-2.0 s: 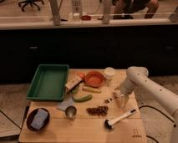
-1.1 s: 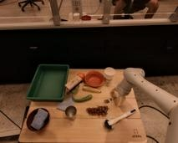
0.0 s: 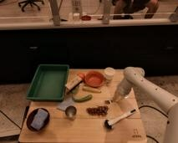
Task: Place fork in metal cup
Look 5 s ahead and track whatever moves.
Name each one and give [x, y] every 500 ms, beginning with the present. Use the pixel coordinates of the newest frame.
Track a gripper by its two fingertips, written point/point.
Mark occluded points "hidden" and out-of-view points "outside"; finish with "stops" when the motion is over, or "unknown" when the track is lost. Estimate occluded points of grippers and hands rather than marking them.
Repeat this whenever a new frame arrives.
metal fork: [116, 100] [116, 99] [116, 98] [116, 97] [116, 96] [116, 95] [116, 94] [112, 96] [108, 97] [104, 98] [100, 100]
robot's right gripper: [115, 102]/[115, 101] [116, 103]/[116, 102] [116, 102]/[116, 101] [116, 102]/[116, 101] [117, 100]/[116, 99] [116, 98]/[116, 97] [115, 97]/[114, 96] [114, 97]/[113, 96] [113, 96]/[112, 95] [111, 96]/[110, 95] [108, 95]/[107, 94]

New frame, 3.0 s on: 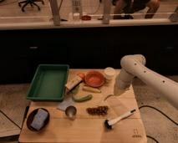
metal fork: [116, 94] [112, 96] [108, 97] [104, 98] [100, 100] [96, 101] [92, 102] [89, 104] [85, 105] [81, 106] [77, 108]
robot's right gripper: [115, 97]/[114, 96] [114, 97]/[113, 96] [113, 96]/[112, 95] [111, 96]/[110, 95] [108, 95]/[107, 94] [101, 95]/[101, 94] [95, 96]/[94, 95] [87, 98]/[86, 97] [82, 102]/[81, 101] [77, 109]/[76, 108] [75, 112]/[75, 111]

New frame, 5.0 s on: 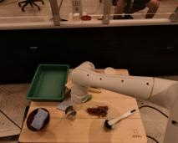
robot's right gripper: [75, 112]/[75, 111] [76, 113]/[74, 111] [76, 114]/[74, 110] [76, 114]/[73, 110] [76, 114]/[73, 110] [76, 114]/[73, 110] [76, 114]/[73, 110] [76, 115]/[72, 109] stops

